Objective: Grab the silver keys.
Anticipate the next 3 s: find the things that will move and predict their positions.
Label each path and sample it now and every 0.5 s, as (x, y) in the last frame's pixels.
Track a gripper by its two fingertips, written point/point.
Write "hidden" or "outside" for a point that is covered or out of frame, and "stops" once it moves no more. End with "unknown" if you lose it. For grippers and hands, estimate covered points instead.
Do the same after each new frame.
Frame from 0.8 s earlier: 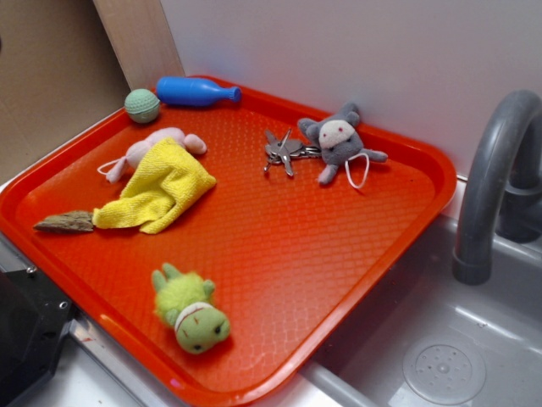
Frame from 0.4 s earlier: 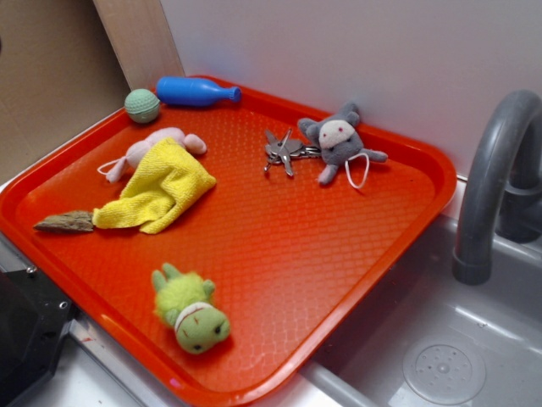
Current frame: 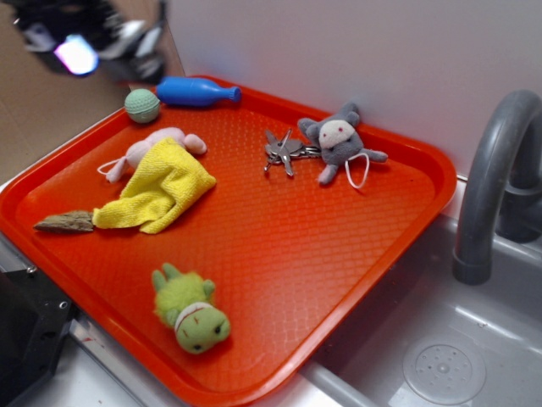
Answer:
silver keys: (287, 152) (287, 152) (287, 152) (286, 152) (279, 152) (186, 133) (120, 64)
robot's right gripper: (119, 70)/(173, 73) (235, 113)/(295, 112) (258, 136)/(314, 146) (281, 140)/(328, 154) (286, 146)/(304, 153) (226, 89)/(239, 93) (121, 6)/(130, 7)

